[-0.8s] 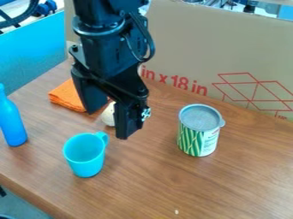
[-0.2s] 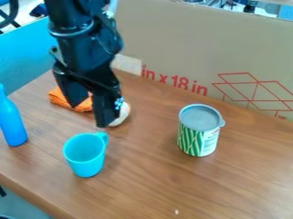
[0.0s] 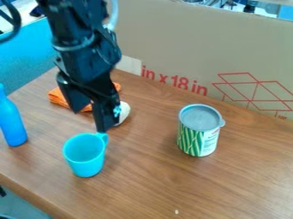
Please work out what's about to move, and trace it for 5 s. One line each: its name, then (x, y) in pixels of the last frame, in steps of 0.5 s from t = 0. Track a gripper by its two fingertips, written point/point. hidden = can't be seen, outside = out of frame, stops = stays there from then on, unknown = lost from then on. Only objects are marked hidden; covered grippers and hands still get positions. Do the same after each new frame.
turquoise plastic cup: (86, 155) (86, 155) (85, 155) (84, 155) (78, 159) (92, 150) (141, 155) (183, 189) (192, 206) (185, 203) (185, 203)
black robot gripper: (78, 111)/(102, 131) (79, 131)/(102, 152) (77, 148)/(99, 168) (73, 158)/(94, 179) (77, 166)/(86, 176) (98, 159)/(102, 163) (147, 168)/(151, 173) (188, 203)/(193, 205) (197, 210)/(206, 216) (186, 180)/(203, 204) (168, 148)/(197, 182)

